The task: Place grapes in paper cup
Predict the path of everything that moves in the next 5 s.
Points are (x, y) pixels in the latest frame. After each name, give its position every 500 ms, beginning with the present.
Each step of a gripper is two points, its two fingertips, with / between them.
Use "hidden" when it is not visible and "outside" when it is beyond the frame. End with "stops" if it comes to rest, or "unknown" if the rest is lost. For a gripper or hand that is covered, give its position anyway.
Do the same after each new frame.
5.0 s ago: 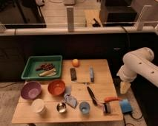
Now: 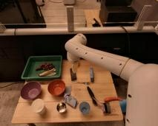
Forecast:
robot's right gripper: (73, 71)/(67, 57) (71, 71)/(65, 57) (70, 71)/(64, 57) (68, 70)/(61, 57) (65, 70)/(59, 56) (63, 66)/(56, 53) (61, 63)/(53, 50) (58, 61)/(48, 50) (57, 63)/(44, 56) (56, 64)/(41, 59) (54, 64)/(39, 61)

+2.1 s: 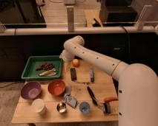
robot's right gripper: (65, 70)/(59, 56) (63, 66)/(56, 52) (60, 62)/(52, 50) (57, 61)/(47, 51) (57, 63)/(43, 57) (55, 64)/(41, 60) (54, 64)/(39, 61) (54, 63)/(40, 61) (53, 64)/(39, 62) (51, 65)/(37, 63) (50, 67)/(39, 66)

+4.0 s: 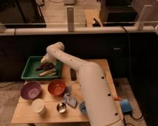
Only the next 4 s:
robot's right gripper: (53, 64)/(39, 62) (51, 65)/(37, 63) (50, 67)/(39, 66) (46, 68)/(43, 67) (46, 68)/(45, 68) stops

